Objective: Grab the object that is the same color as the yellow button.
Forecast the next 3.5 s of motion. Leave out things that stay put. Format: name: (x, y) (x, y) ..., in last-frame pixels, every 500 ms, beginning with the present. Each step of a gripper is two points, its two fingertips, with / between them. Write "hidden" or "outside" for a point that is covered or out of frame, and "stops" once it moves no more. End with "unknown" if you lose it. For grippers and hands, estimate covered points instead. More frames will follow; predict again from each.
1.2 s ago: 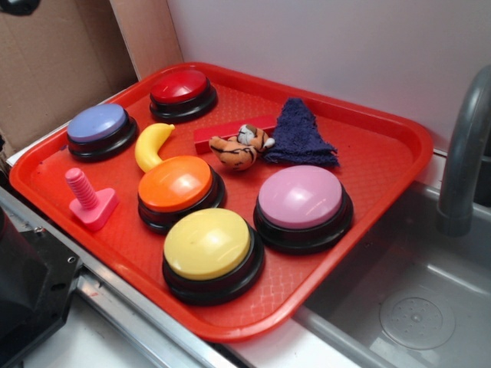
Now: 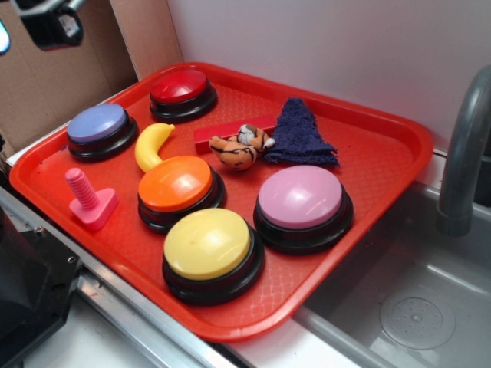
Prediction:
yellow toy banana: (150, 146) (150, 146) (150, 146) (150, 146) (146, 147) (140, 150) (115, 115) (112, 76)
robot's right gripper: (10, 56)/(70, 50) (49, 95)/(110, 81) (83, 130)/(138, 108) (110, 155)/(160, 133) (122, 170)/(170, 148) (131, 167)/(164, 152) (110, 125)/(143, 115) (111, 79)/(143, 81)

